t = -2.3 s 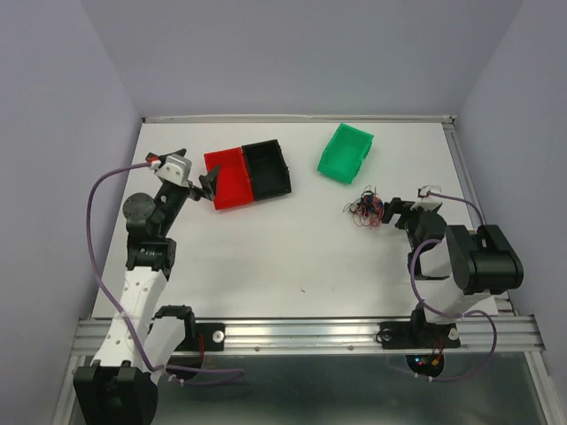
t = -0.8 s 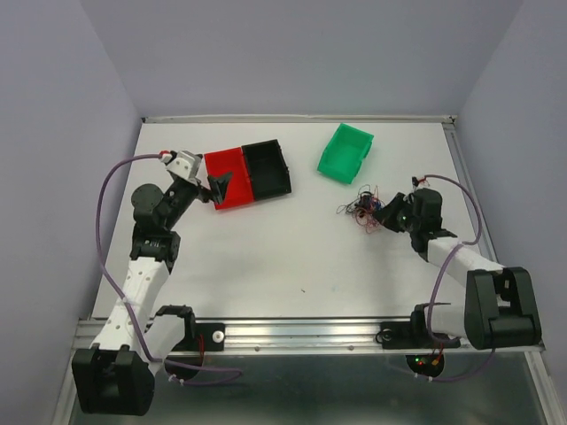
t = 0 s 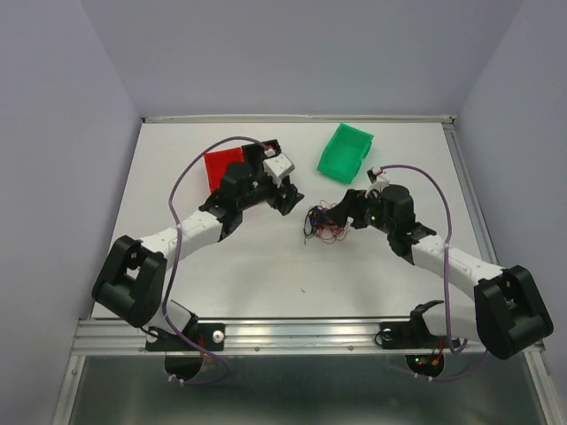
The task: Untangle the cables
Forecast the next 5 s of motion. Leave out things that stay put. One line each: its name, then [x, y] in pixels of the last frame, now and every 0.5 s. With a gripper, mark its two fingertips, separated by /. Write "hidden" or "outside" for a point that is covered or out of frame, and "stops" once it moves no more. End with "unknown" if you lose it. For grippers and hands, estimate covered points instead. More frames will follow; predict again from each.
orange cable: [330, 227] [338, 222] [338, 222] [340, 220] [341, 218] [342, 215] [333, 206] [315, 206] [306, 207] [303, 211] [297, 209]
dark blue cable: [320, 217] [330, 212] [330, 212] [332, 211] [333, 210] [335, 207] [333, 201] [324, 206] [316, 206] [307, 205] [295, 204]
light blue cable: [322, 217] [332, 213] [332, 213] [333, 212] [334, 210] [335, 208] [331, 201] [316, 202] [307, 203] [302, 206] [292, 208]
black cable: [315, 220] [324, 213] [324, 213] [326, 212] [327, 211] [329, 209] [328, 201] [311, 201] [300, 201] [295, 207] [287, 209]
robot's left gripper: [286, 173]/[303, 194] [289, 184]/[306, 205] [291, 185]/[308, 206] [295, 189]/[311, 210] [307, 196]/[321, 216] [324, 212]/[324, 212] [305, 183]/[305, 183] [271, 162]/[271, 162] [275, 167]/[275, 167] [283, 172]/[283, 172] [284, 174]/[284, 174]
robot's right gripper: [325, 213]/[342, 211] [331, 204]/[352, 207] [337, 200]/[358, 205] [341, 211]/[341, 211] [334, 204]/[334, 204] [343, 203]/[343, 203] [366, 191]/[366, 191] [408, 192]/[410, 194] [391, 184]/[412, 198] [318, 215]/[338, 216] [292, 223]/[311, 219]

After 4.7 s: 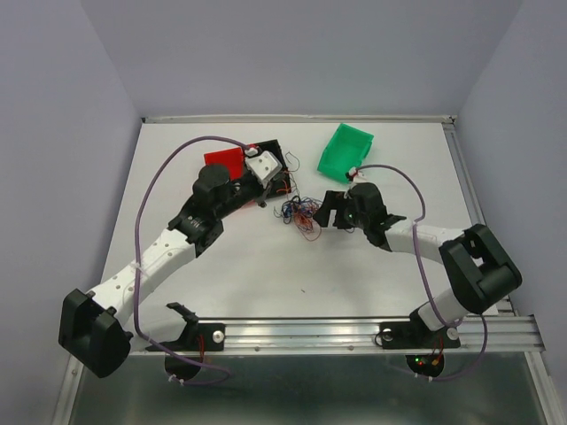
orange cable: [301, 212] [295, 207] [308, 186] [329, 186] [346, 213] [353, 221] [361, 220] [367, 211] [372, 201] [376, 190] [367, 195]
dark blue cable: [303, 205] [291, 204] [307, 189] [328, 190] [346, 215] [362, 217] [375, 216] [382, 207] [374, 202] [362, 197] [341, 200]
light blue cable: [299, 208] [289, 208] [310, 195] [338, 200] [350, 224] [360, 225] [370, 225] [378, 217] [367, 218] [352, 220] [327, 221]
black cable: [293, 210] [284, 209] [308, 195] [337, 199] [347, 228] [356, 228] [369, 227] [376, 217] [363, 214] [345, 212] [322, 210]
robot's left gripper: [285, 174]/[285, 174] [283, 173]/[283, 173] [222, 149]/[222, 149] [188, 137]/[188, 137] [271, 172]/[285, 189] [322, 202]/[330, 225] [344, 207]/[352, 228] [365, 208]/[373, 231] [369, 218]/[369, 218] [340, 229]/[340, 229] [311, 230]/[311, 230]
robot's right gripper: [312, 217]/[332, 217] [291, 223]/[299, 221] [345, 190]/[345, 190] [446, 193]/[446, 193] [417, 195]/[417, 195] [397, 179]/[397, 179] [400, 176]/[400, 176] [403, 164]/[403, 164] [398, 156]/[398, 156] [462, 105]/[462, 105] [478, 122]/[478, 122]

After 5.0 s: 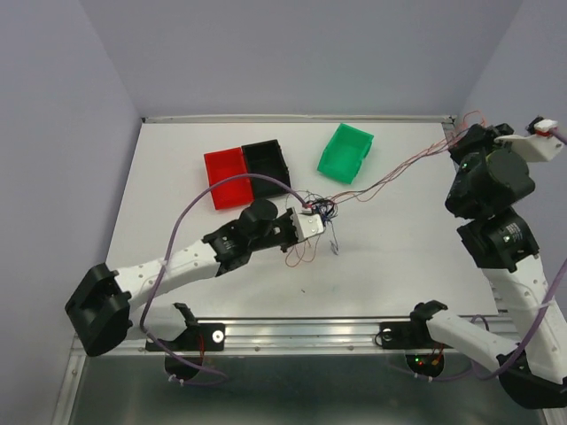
orange cable: [367, 195] [322, 259] [315, 247] [310, 250] [302, 253] [298, 228] [288, 188] [237, 190] [209, 189] [164, 169] [98, 180]
dark blue cable: [341, 200] [335, 239] [315, 227] [309, 227] [304, 227] [300, 211] [278, 173] [219, 165] [200, 168] [148, 146] [83, 148]
light blue cable: [327, 221] [334, 244] [314, 220] [309, 220] [305, 219] [298, 203] [259, 156] [188, 138] [154, 128] [77, 104] [78, 116]
black cable: [322, 210] [329, 249] [312, 233] [307, 235] [301, 236] [314, 220] [351, 193] [367, 216] [363, 232] stops
robot's left gripper: [311, 230]/[311, 230] [322, 246]/[322, 246] [304, 226]/[304, 226] [301, 221]/[301, 221] [305, 224]/[305, 224] [298, 218]/[298, 218] [236, 147]/[236, 147] [189, 136]/[189, 136] [171, 135]/[171, 135] [87, 100]/[87, 100] [27, 116]/[27, 116]
robot's right gripper: [477, 122]/[477, 122] [368, 180]/[394, 185] [333, 209]/[349, 201] [322, 226]/[331, 209] [306, 227]/[312, 221] [310, 203]/[310, 203] [382, 199]/[382, 199] [399, 193]/[410, 206] [361, 192]/[384, 202] [327, 212]/[348, 213] [358, 197]/[370, 201]

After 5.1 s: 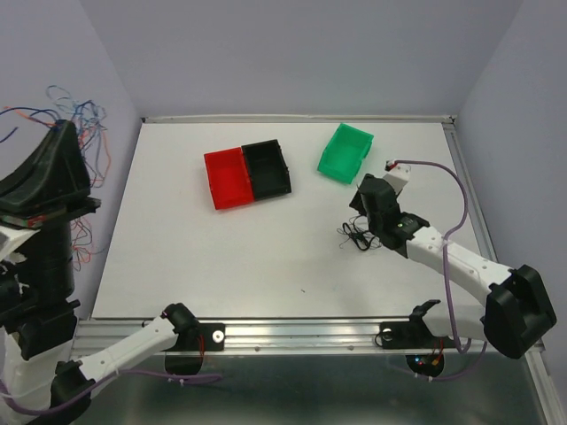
orange cable: [84, 184] [263, 198] [293, 222] [294, 237] [293, 247] stops
dark blue cable: [70, 150] [245, 182] [288, 207] [296, 221] [298, 236] stops
light blue cable: [81, 120] [220, 145] [266, 177] [280, 218] [282, 268] [283, 281] stops
black cable: [361, 235] [361, 235] [361, 235] [360, 233] [364, 233] [368, 234] [368, 234] [365, 226] [360, 213] [353, 200] [369, 221]
robot's left gripper: [78, 114]/[78, 114] [218, 147]/[218, 147] [262, 180]/[262, 180] [280, 192]/[284, 197] [287, 187]/[301, 212] [320, 184]/[330, 209] [365, 211]/[368, 235] [364, 222]/[364, 222] [358, 169]/[358, 169] [352, 162]/[352, 162] [366, 193]/[373, 208]
robot's right gripper: [358, 193]/[374, 198] [360, 192]/[388, 204] [362, 214]/[390, 228] [376, 232]/[376, 232] [360, 166]/[360, 166] [361, 156]/[384, 163] [417, 172]/[443, 192] [405, 179]/[432, 197] [379, 186]/[405, 200] [384, 181]/[409, 195] [414, 189]/[436, 211]

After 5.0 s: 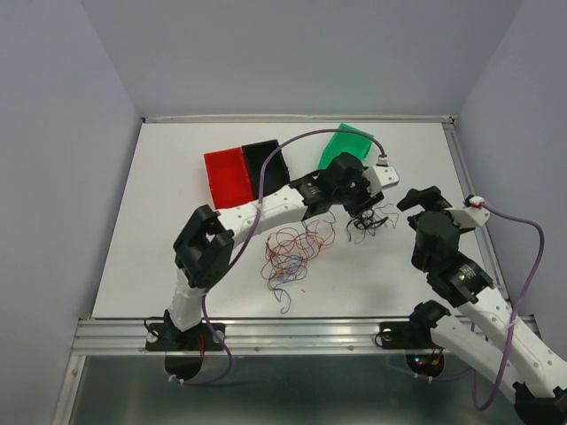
orange cable: [293, 249] [293, 249] [293, 249] [293, 249] [293, 249] [288, 245] [291, 245] [287, 253] [274, 264] [250, 268] [245, 269]
dark blue cable: [298, 239] [298, 239] [298, 239] [298, 239] [298, 239] [289, 228] [292, 208] [256, 172] [192, 130] [149, 146] [198, 146]
light blue cable: [283, 281] [283, 281] [283, 281] [283, 281] [283, 281] [283, 273] [287, 273] [285, 280] [277, 287] [249, 292] [248, 292]
black cable: [369, 221] [375, 241] stops
robot's left gripper: [366, 193]/[373, 208] [317, 187]/[329, 210] [273, 202]/[286, 220] [278, 211]/[288, 231] [282, 234]/[282, 234] [283, 204]/[283, 204] [292, 160]/[292, 160] [284, 109]/[284, 109] [124, 32]/[124, 32] [88, 29]/[88, 29] [149, 50]/[149, 50]
robot's right gripper: [414, 189]/[436, 211] [374, 192]/[402, 204] [335, 210]/[360, 211] [327, 214]/[351, 215] [327, 213]/[351, 214] [311, 211]/[330, 208] [293, 226]/[308, 217] [283, 240]/[296, 227] [280, 234]/[293, 226] [284, 231]/[304, 223] [256, 259]/[270, 235]

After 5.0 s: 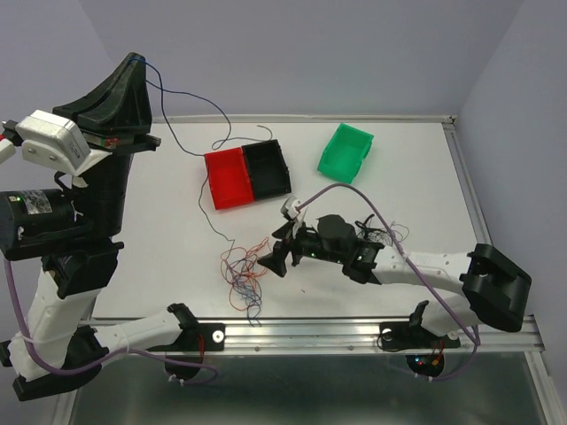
dark blue cable: [200, 145] [186, 150] [198, 148] [225, 166] [265, 159] [251, 138] [231, 145] [228, 160] [226, 168] [227, 173] [228, 176]
light blue cable: [248, 292] [248, 292] [245, 290] [236, 285] [248, 290] stops
robot's left gripper: [149, 50]/[149, 50] [146, 50]/[146, 50] [137, 49]/[137, 49] [217, 92]/[217, 92] [244, 103]/[244, 103] [225, 89]/[225, 89] [217, 102]/[217, 102] [214, 119]/[214, 119] [204, 132]/[204, 132] [207, 137]/[207, 137] [216, 151]/[216, 151]
robot's right gripper: [258, 257]/[272, 233] [232, 266]/[243, 244] [217, 250]/[217, 250] [238, 210]/[238, 210] [262, 164]/[262, 164] [264, 124]/[264, 124] [232, 143]/[232, 143] [225, 159]/[225, 159] [224, 169]/[224, 169] [228, 178]/[228, 178] [225, 188]/[229, 187]

